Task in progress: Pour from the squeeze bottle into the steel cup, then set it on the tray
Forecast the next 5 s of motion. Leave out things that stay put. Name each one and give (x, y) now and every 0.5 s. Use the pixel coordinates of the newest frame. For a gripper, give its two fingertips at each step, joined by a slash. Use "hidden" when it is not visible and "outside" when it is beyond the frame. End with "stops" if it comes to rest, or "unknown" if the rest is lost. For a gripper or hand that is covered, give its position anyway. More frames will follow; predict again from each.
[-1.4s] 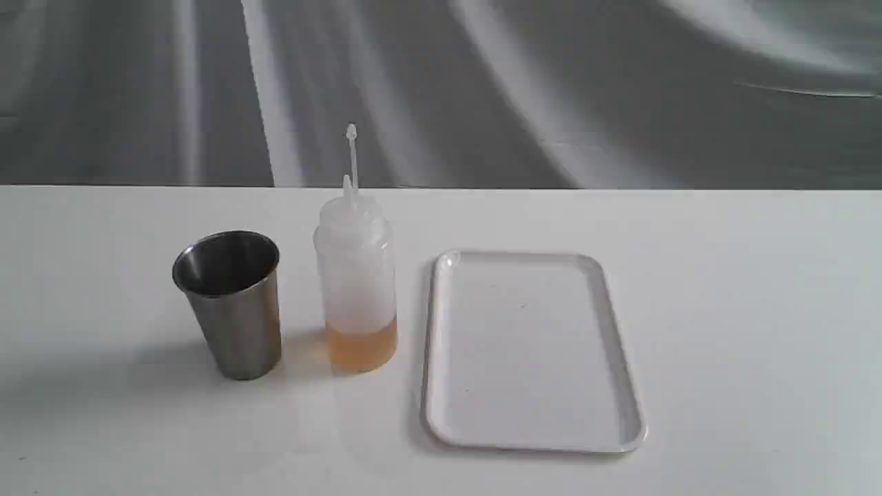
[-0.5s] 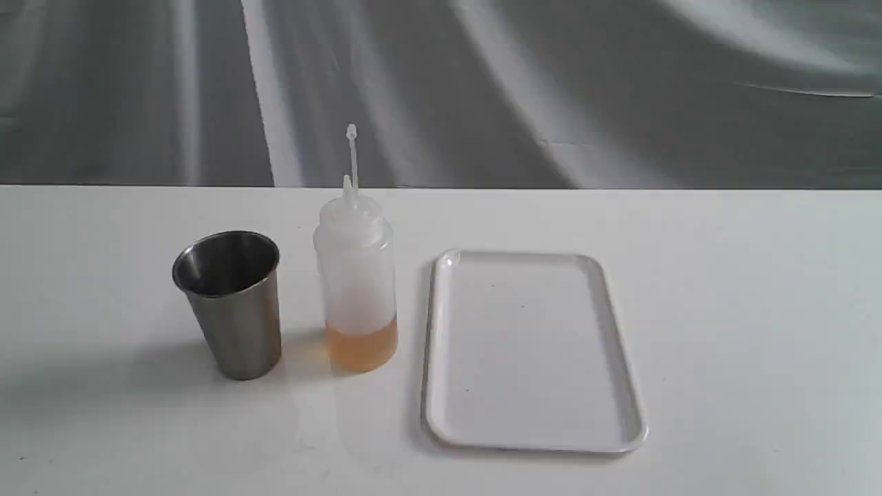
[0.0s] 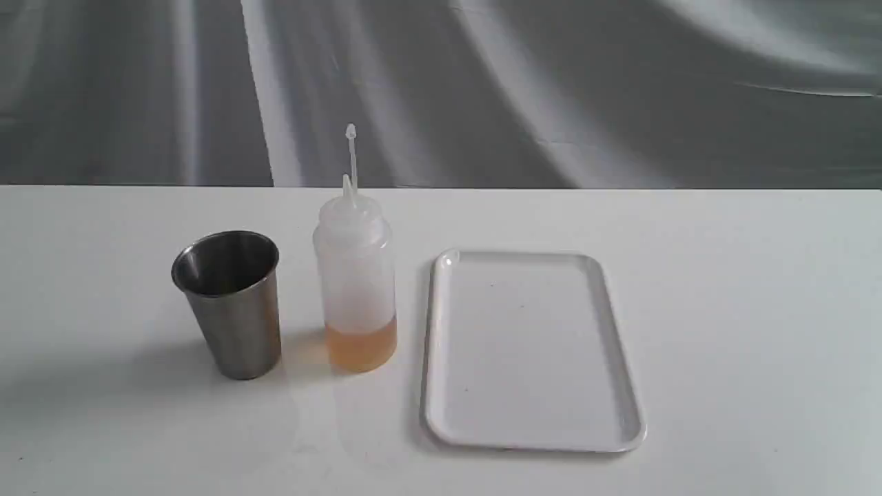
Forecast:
robot's right gripper: outside outside outside outside outside outside outside (560, 93)/(560, 93) (433, 234)/(433, 234) (355, 320)/(365, 312) (323, 353)/(427, 281)

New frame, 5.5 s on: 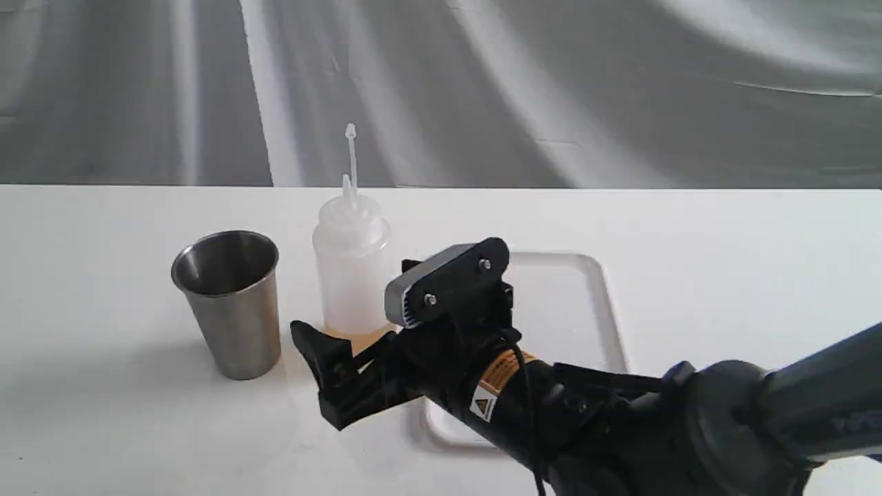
translucent squeeze bottle with amber liquid: (356, 281) (356, 281) (356, 281) (356, 281) (356, 281) (356, 280) (357, 277) (361, 243) (368, 190) (416, 106) (476, 98)
robot's right gripper: (303, 335)/(405, 274) (316, 350)/(413, 290) (319, 328)/(411, 275) (313, 305)/(402, 256) (313, 298)/(400, 253) (311, 293)/(399, 249) (315, 291)/(401, 248) (329, 292)/(385, 262) (323, 257)/(381, 226) (357, 133)/(425, 95) (427, 112)/(502, 71)

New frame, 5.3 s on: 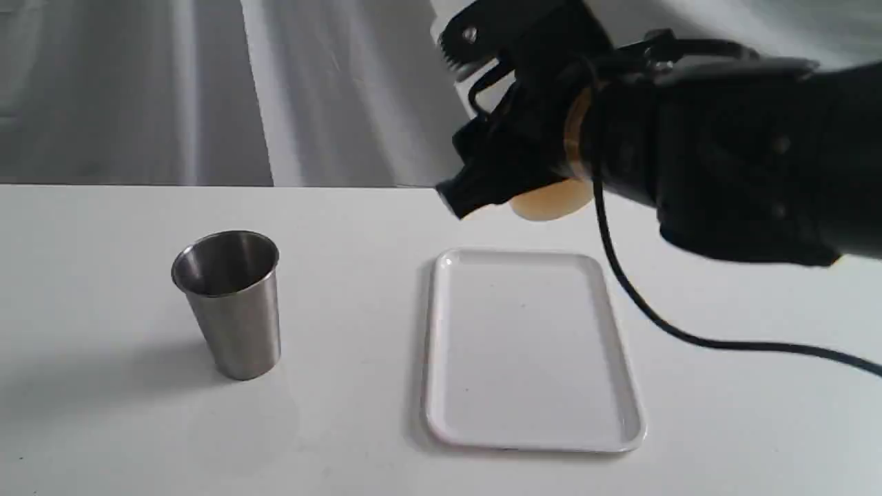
translucent squeeze bottle with amber liquid: (511, 94) (467, 184) (424, 204) (405, 195) (387, 207) (373, 216) (369, 212) (372, 200) (374, 198) (370, 199) (367, 194)
robot's right gripper: (467, 143)/(539, 86) (467, 236)/(530, 180) (400, 242)/(459, 187) (400, 231)/(447, 171) (393, 254)/(429, 190) (378, 250)/(410, 184) (399, 243)/(414, 172) (404, 216)/(403, 145) (411, 215)/(401, 145) (411, 216)/(391, 147) (409, 213)/(383, 146)

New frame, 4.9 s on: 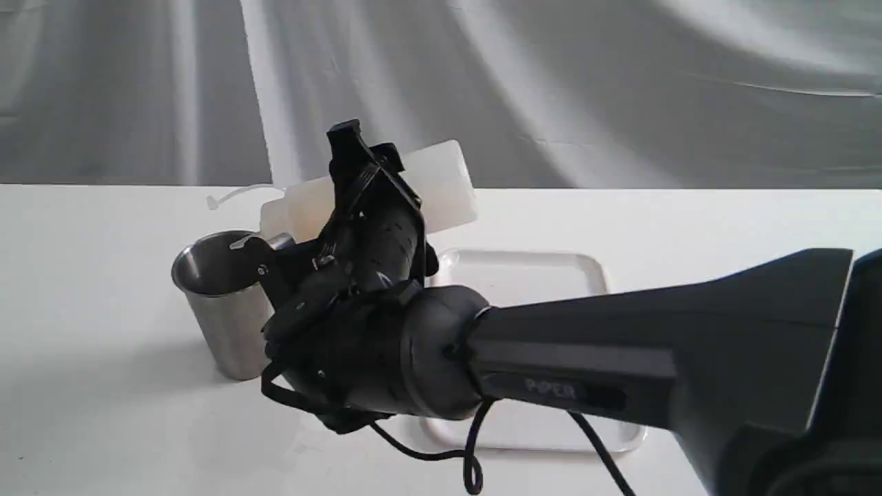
translucent squeeze bottle with amber liquid: (369, 201) (358, 165) (368, 160) (367, 160) (368, 165) (370, 175) (374, 184) (378, 193) (416, 137) (437, 108) (457, 128)
robot's right gripper: (411, 217)/(384, 150) (401, 179)/(369, 112) (410, 175)/(374, 111) (411, 175)/(369, 113) (410, 175)/(370, 112) (411, 191)/(383, 123) (415, 215)/(408, 143) (402, 222)/(420, 154) (417, 203)/(464, 148) (404, 151)/(471, 105) (399, 167)/(465, 126)

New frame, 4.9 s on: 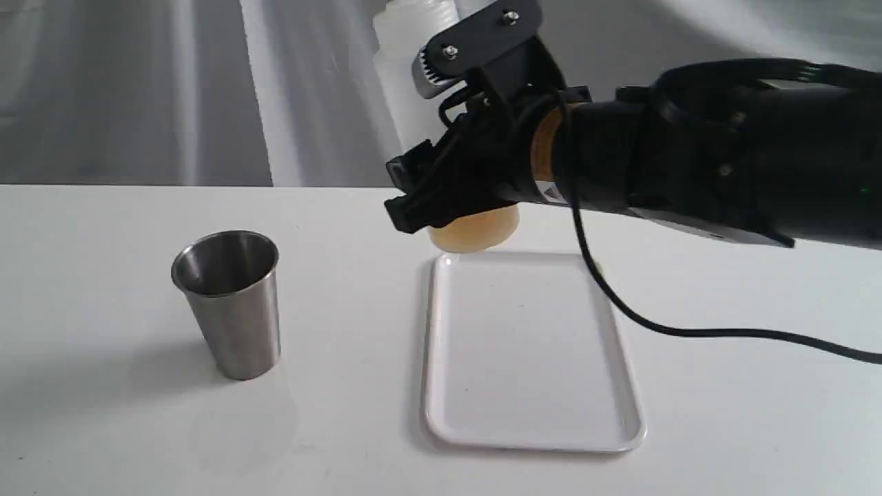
translucent squeeze bottle with amber liquid: (446, 124) (497, 142) (549, 160) (560, 171) (542, 209) (548, 243) (535, 262) (524, 277) stops
robot's right gripper: (397, 170)/(463, 129) (408, 154)/(475, 109) (491, 194)/(556, 155) (490, 204)/(554, 164) (476, 235)/(536, 201) (494, 277)/(552, 248) (478, 269)/(533, 241) (469, 287)/(522, 259) (471, 299)/(524, 271) (472, 298)/(524, 270) (467, 303)/(534, 271)

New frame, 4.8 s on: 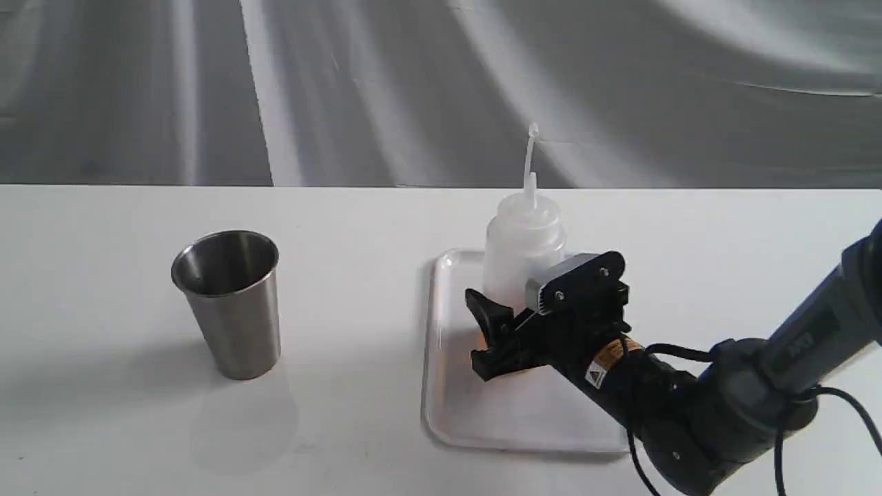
robot's right gripper: (473, 298)/(526, 271) (459, 307)/(541, 270) (470, 324)/(553, 286) (496, 350)/(584, 307) (515, 327)/(613, 270) (547, 354)/(637, 242) (779, 347)/(812, 267) outside outside outside outside

